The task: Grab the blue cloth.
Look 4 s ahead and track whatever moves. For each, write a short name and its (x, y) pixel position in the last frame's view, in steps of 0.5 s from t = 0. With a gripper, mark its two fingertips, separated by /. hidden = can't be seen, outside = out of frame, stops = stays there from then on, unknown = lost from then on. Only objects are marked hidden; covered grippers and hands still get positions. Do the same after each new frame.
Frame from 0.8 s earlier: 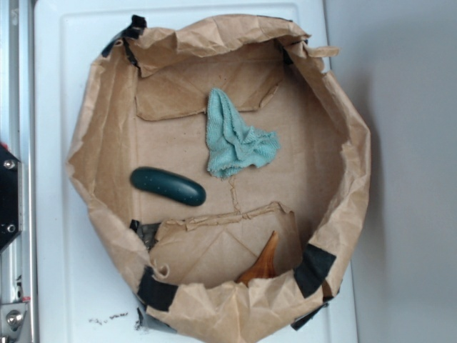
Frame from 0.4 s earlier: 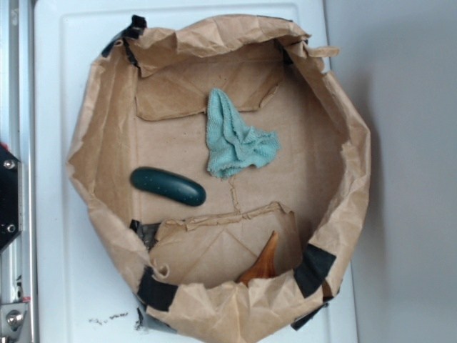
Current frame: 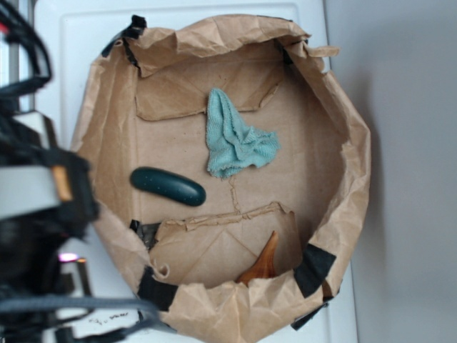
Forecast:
light blue cloth: (236, 139) (236, 139) (236, 139) (236, 139) (236, 139) (234, 142) (231, 144) (229, 146) (226, 142)
robot's right gripper: (56, 192)/(68, 301) (163, 191)/(177, 281) (232, 153)/(262, 222) (233, 153)/(263, 222) (245, 139)/(268, 203) (257, 120)/(278, 177) (248, 143)/(263, 199) (239, 154)/(248, 201) (239, 163)/(246, 188)

